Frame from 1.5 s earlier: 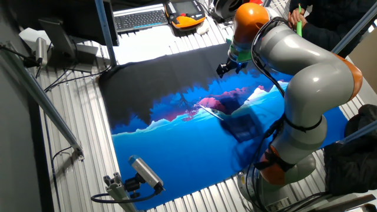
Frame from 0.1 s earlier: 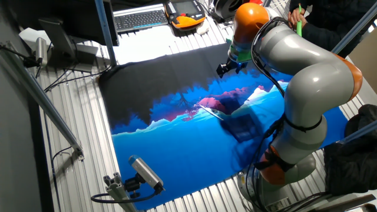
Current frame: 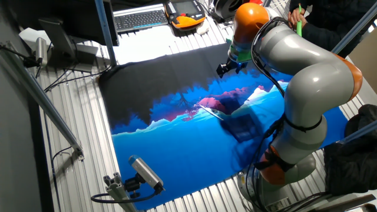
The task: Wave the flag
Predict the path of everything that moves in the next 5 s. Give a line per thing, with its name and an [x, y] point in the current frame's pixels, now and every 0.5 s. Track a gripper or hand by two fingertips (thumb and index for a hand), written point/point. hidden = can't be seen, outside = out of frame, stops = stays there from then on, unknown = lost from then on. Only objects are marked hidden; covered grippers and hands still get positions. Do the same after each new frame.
rolled green flag on white stick: [299, 27] [292, 24] [284, 21] [274, 22] [279, 24] [283, 26] [263, 26] [268, 25] [283, 16] [284, 25] [283, 31]
human hand on the left: [298, 19]/[293, 25] [297, 17]/[291, 22] [296, 15]/[289, 19] [287, 16]/[283, 19] [292, 17]/[286, 22] [297, 16]/[292, 21] [289, 15]/[284, 19] [290, 15]/[285, 19] [298, 13]/[291, 17] [298, 16]/[292, 20] [297, 17]/[292, 22]
human hand on the right: [300, 15]/[295, 22] [296, 19]/[293, 24] [293, 22]/[291, 26] [290, 23]/[289, 27] [291, 23]/[290, 27] [294, 19]/[290, 24] [292, 21]/[289, 26] [291, 23]/[289, 26] [293, 23]/[291, 27] stops
gripper: [220, 76]/[235, 72] [220, 76]/[235, 72] [220, 76]/[235, 72] [220, 76]/[235, 72] [223, 77]/[232, 74] [225, 76]/[229, 76] stops

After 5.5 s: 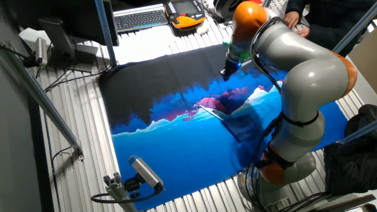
blue flag on white stick: [237, 125] [237, 125] [232, 119] [207, 88] [199, 71] [196, 64] stops
rolled green flag on white stick: [271, 48] [277, 99] [264, 104] [253, 78] [249, 56] [242, 53] [254, 48] [260, 39] [258, 40] [272, 39] [318, 28]
human hand on the right: [297, 32]/[293, 35] outside outside outside [283, 37]/[280, 41] [276, 36]/[273, 40] [284, 33]/[281, 37] [291, 31]/[286, 36] [288, 33]/[283, 38] [293, 32]/[288, 37] [311, 28]/[307, 33]
gripper: [225, 79]/[226, 79] [217, 88]/[221, 86] [213, 94]/[217, 92] [210, 92]/[217, 89] [212, 87]/[217, 85] [214, 86]/[214, 86] [213, 86]/[215, 86] [207, 81]/[211, 79] [203, 78]/[207, 77] [204, 80]/[206, 80] [205, 80]/[205, 80]

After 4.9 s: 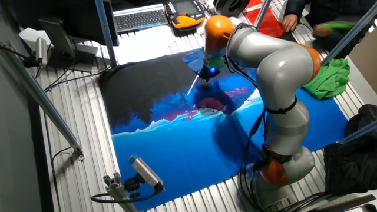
rolled green flag on white stick: [333, 26] [254, 39] [249, 41] [249, 42] [253, 38] [263, 38] [271, 27] [264, 30] [260, 33] [259, 35] [259, 37]
human hand on the right: [318, 26]/[314, 32] [284, 32]/[277, 37] [279, 32]/[273, 37] [279, 33]/[274, 38] [283, 30]/[278, 34] [293, 29]/[287, 34] [293, 28]/[288, 33] [291, 31]/[286, 34] [290, 32]/[285, 35] stops
gripper: [205, 80]/[205, 80] [205, 80]/[205, 80] [201, 79]/[202, 80] [194, 78]/[198, 79] [192, 79]/[196, 81] [191, 81]/[195, 83] stops

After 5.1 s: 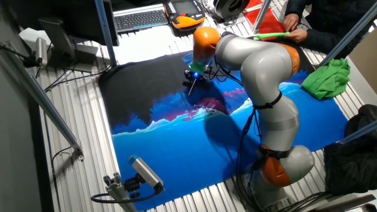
blue flag on white stick: [197, 65] [197, 65] [196, 65] [195, 65] [195, 64] [198, 65] [206, 63] [214, 59] [216, 57] [221, 57] [230, 49]
rolled green flag on white stick: [259, 37] [259, 40] [257, 44] [256, 44] [261, 37] [262, 30] [262, 30] [262, 28] [262, 28] hidden hidden
human hand on the left: [296, 24]/[289, 31] [296, 24]/[289, 30] [296, 24]/[289, 30] [296, 24]/[289, 30] [296, 23]/[289, 30] [296, 23]/[289, 29] [296, 22]/[290, 28] [296, 22]/[290, 27] [296, 21]/[290, 26] [296, 18]/[292, 23] outside
human hand on the right: [290, 33]/[284, 37] [289, 34]/[283, 38] [285, 35]/[279, 40] [285, 35]/[278, 39] [291, 32]/[285, 36] [293, 29]/[287, 33] [293, 29]/[288, 33] [293, 28]/[288, 31] [292, 26]/[287, 29] [298, 24]/[294, 27] outside
gripper: [190, 82]/[195, 84] [190, 83]/[195, 85] [191, 84]/[193, 85] [193, 82]/[193, 83] [195, 80]/[196, 80] [203, 76]/[204, 76] [213, 71]/[214, 72] [216, 67]/[217, 68] [216, 67]/[217, 67] [227, 65]/[228, 65] [239, 58]/[240, 58]

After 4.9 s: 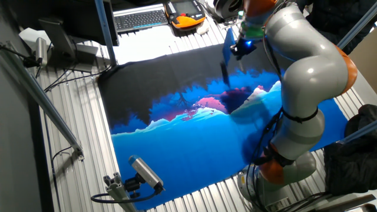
blue flag on white stick: [230, 49] [231, 49] [229, 52] [224, 57] [225, 57] [227, 56] [229, 54] [231, 51] [226, 51] [222, 51] [219, 51]
gripper: [237, 59]/[237, 59] [241, 58]/[242, 58] [233, 63]/[233, 63] [223, 66]/[224, 66] [220, 66]/[221, 67] [221, 66]/[222, 66] [225, 63]/[226, 63] stops

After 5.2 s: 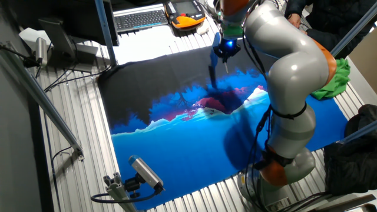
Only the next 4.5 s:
blue flag on white stick: [217, 51] [216, 51] [223, 51] [228, 51] [225, 51] [222, 54] [218, 57] [224, 57] [232, 57] [240, 56]
gripper: [223, 62]/[224, 61] [229, 59]/[230, 59] [239, 59]/[240, 58] [241, 58]/[242, 57] [233, 62]/[234, 62] [225, 72]/[225, 72] [225, 71]/[226, 71] [235, 67]/[236, 67] [245, 66]/[246, 66] [254, 65]/[255, 65]

